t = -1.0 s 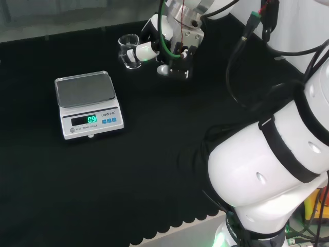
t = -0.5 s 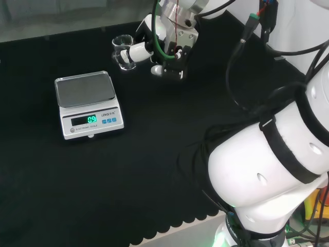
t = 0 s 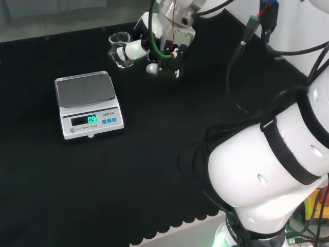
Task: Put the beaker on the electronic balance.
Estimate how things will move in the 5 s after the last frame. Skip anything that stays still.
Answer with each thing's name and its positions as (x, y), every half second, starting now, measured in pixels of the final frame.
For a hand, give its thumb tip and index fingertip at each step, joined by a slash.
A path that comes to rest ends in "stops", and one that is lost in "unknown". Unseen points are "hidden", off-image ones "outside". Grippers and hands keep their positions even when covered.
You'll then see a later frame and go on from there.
clear glass beaker: (121, 50) (109, 48) (97, 47) (86, 47) (76, 50) (75, 56) (82, 63) (89, 70) (90, 73) (85, 73) (88, 72)
five-fingered robot hand: (118, 51)/(110, 53) (106, 50)/(98, 51) (94, 48)/(86, 49) (82, 48)/(75, 50) (72, 52)/(65, 53) (70, 58)/(64, 59) (76, 65)/(71, 66) (82, 72)/(79, 73) (82, 76)/(79, 76) (76, 75)/(73, 76) (78, 76)/(76, 75)

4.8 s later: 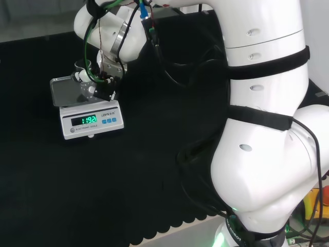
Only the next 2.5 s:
clear glass beaker: (85, 73) (91, 71) (93, 71) stops
five-fingered robot hand: (77, 75)/(73, 76) (81, 77)/(81, 75) (85, 75)/(84, 74) (93, 70)/(94, 70) (103, 49)/(106, 49) (111, 18)/(115, 19)

